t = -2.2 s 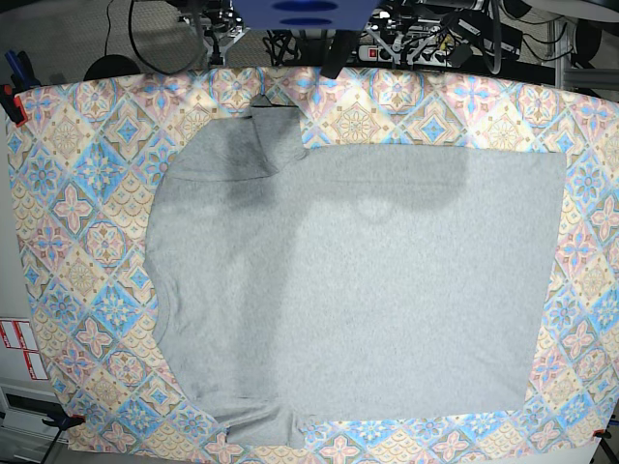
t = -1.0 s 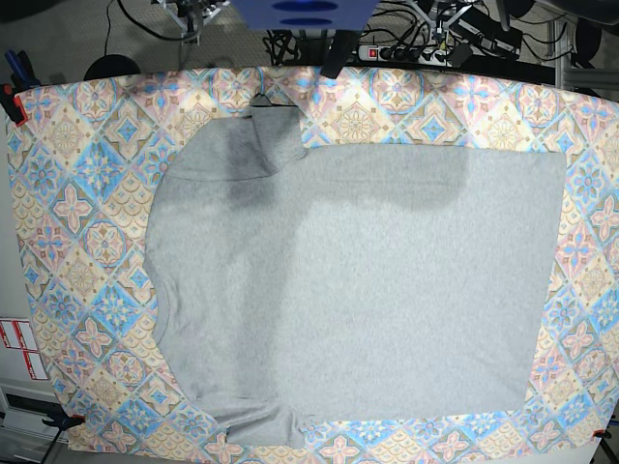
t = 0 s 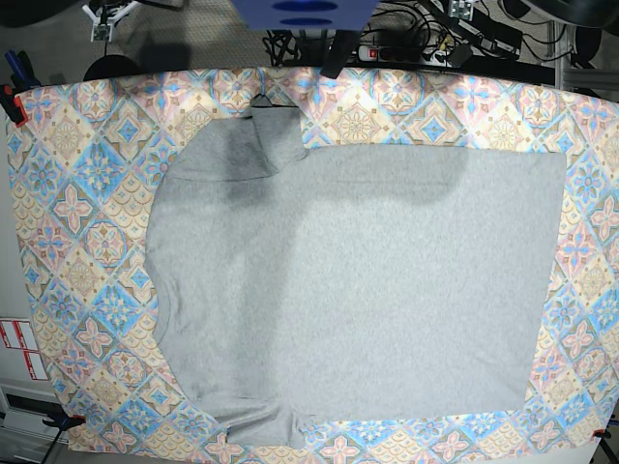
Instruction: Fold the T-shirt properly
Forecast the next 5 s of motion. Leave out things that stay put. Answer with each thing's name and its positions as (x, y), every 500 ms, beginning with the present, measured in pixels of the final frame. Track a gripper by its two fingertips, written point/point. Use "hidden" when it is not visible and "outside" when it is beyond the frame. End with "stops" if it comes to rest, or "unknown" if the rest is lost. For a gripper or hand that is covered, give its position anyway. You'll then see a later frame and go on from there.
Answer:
robot's left gripper: (453, 9)/(452, 8) (481, 41)/(481, 41) (534, 91)/(533, 91) (577, 135)/(568, 150) (551, 138)/(548, 155) (536, 146)/(535, 163) (522, 166)/(522, 183) (508, 168)/(508, 168) stops
robot's right gripper: (113, 17)/(113, 17) (94, 58)/(93, 58) (136, 84)/(136, 84) (162, 106)/(161, 106) (161, 114)/(161, 114) (161, 114)/(161, 114) (161, 112)/(161, 112) (181, 111)/(180, 111) (205, 163)/(190, 165) (213, 162)/(195, 161) (180, 155)/(163, 151)

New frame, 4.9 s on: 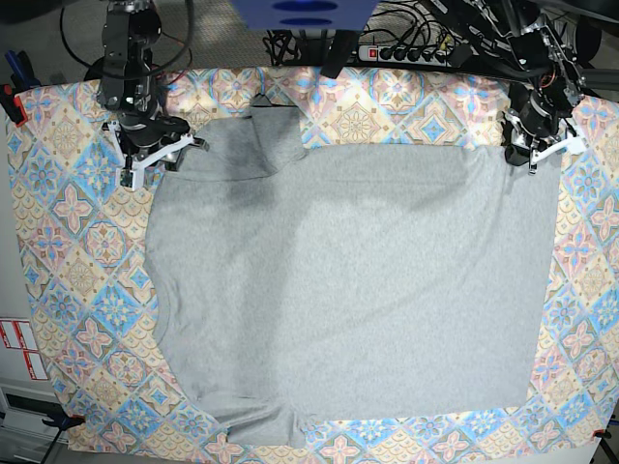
grey T-shirt: (346, 276) (346, 276) (346, 276) (346, 276) (335, 267) (327, 253) (320, 239) (315, 240) (314, 273) (313, 279) (313, 279)
robot's left gripper: (509, 164)/(509, 164) (509, 164)/(509, 164) (509, 164)/(509, 164) (509, 164)/(509, 164) (507, 162)/(507, 162) (492, 142)/(491, 142) (491, 102)/(491, 102) (501, 146)/(500, 146) (511, 237)/(511, 237) (496, 253)/(496, 254) (498, 238)/(492, 249)
robot's right gripper: (180, 156)/(163, 152) (185, 148)/(165, 143) (204, 152)/(183, 146) (221, 154)/(208, 151) (181, 151)/(181, 150) (167, 127)/(166, 127) (152, 98)/(151, 98) (145, 145)/(144, 144) (148, 214)/(148, 214) (155, 241)/(155, 241) (158, 244)/(144, 234)

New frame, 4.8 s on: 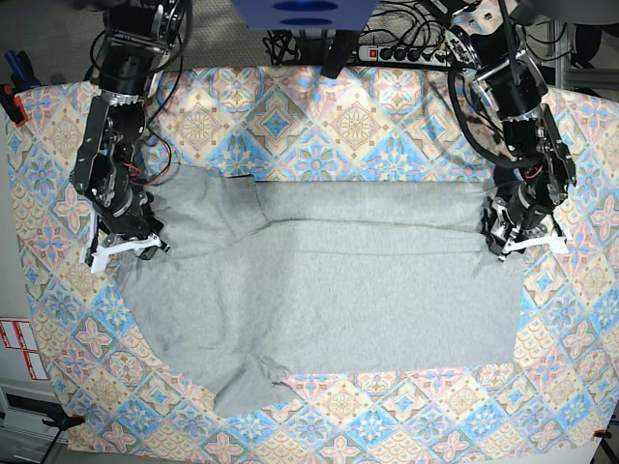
robot's left gripper: (496, 245)/(492, 252) (506, 214)/(495, 234) (503, 209)/(493, 231) (503, 209)/(493, 231) (503, 209)/(492, 231) (503, 209)/(492, 231) (503, 208)/(492, 230) (502, 202)/(491, 224) stops
robot's right gripper: (159, 244)/(149, 236) (175, 206)/(161, 199) (185, 180)/(171, 173) (183, 172)/(169, 165) (181, 167)/(169, 161) (186, 167)/(185, 166) (188, 215)/(188, 215) (192, 256)/(192, 256) (222, 287)/(215, 283) (188, 219)/(172, 210) (211, 205)/(194, 199)

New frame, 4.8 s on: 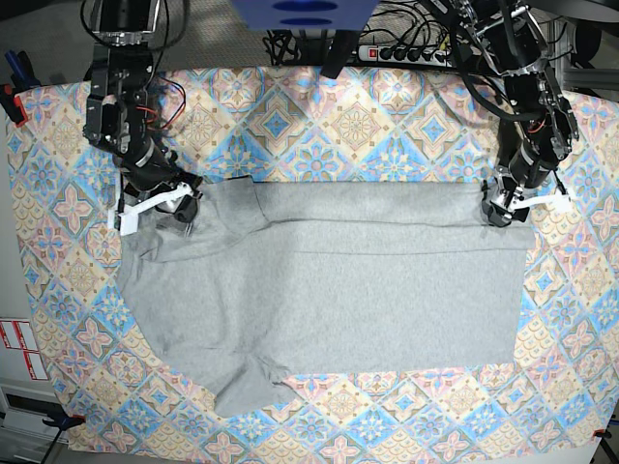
robot's right gripper: (197, 209)/(181, 201) (217, 185)/(200, 177) (209, 237)/(203, 234) (243, 260)/(237, 258) (222, 211)/(210, 210) (193, 185)/(180, 182) (198, 174)/(172, 168) (209, 159)/(180, 158) (221, 164)/(193, 172) (201, 173)/(197, 174) (198, 230)/(194, 231)

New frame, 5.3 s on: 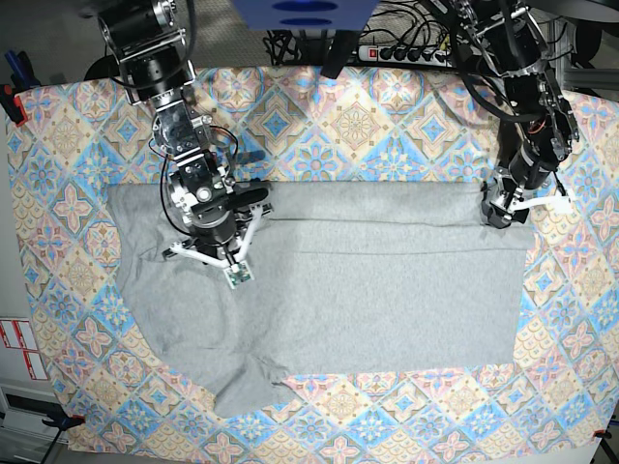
robot's left gripper: (501, 203)/(491, 226) (501, 202)/(490, 224) (500, 201)/(490, 223) (500, 200)/(490, 222) (501, 183)/(496, 206) (505, 185)/(503, 208) (495, 182)/(496, 206) (496, 173)/(500, 196) (496, 196)/(500, 220) (495, 206)/(495, 208) (495, 206)/(495, 207)
robot's right gripper: (224, 249)/(220, 251) (257, 254)/(244, 262) (200, 238)/(193, 240) (242, 215)/(238, 217) (185, 219)/(180, 220) (189, 214)/(184, 215) (171, 216)/(167, 217) (172, 213)/(167, 213) (172, 204)/(167, 204) (138, 190)/(123, 180) (156, 193)/(145, 180)

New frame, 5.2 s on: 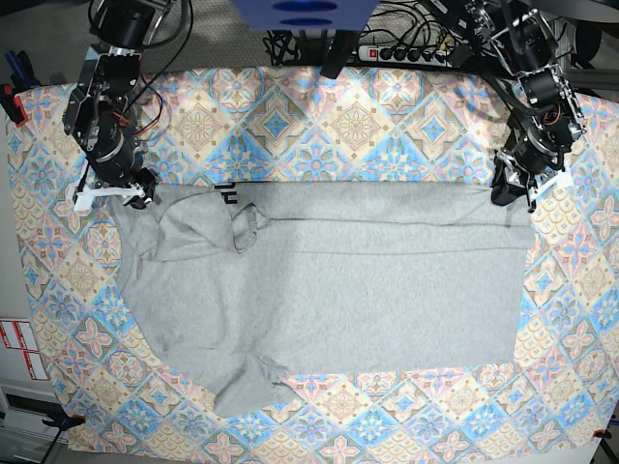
grey T-shirt: (313, 280) (313, 280) (313, 280) (308, 264) (308, 229) (311, 206) (304, 197) (298, 194) stops
robot's left gripper: (495, 206)/(495, 207) (495, 206)/(495, 207) (495, 205)/(495, 206) (501, 200)/(501, 201) (502, 154)/(502, 155) (500, 112)/(499, 113) (501, 110)/(499, 125) (503, 110)/(500, 129) (523, 114)/(520, 134) (554, 183)/(549, 203) (540, 238)/(530, 259)
robot's right gripper: (155, 199)/(145, 186) (144, 185)/(136, 171) (144, 201)/(137, 187) (132, 174)/(132, 173) (125, 134)/(125, 133) (125, 115)/(124, 113) (123, 108)/(122, 106) (108, 101)/(105, 89) (94, 93)/(92, 76) (77, 146)/(70, 130) (138, 234)/(122, 223)

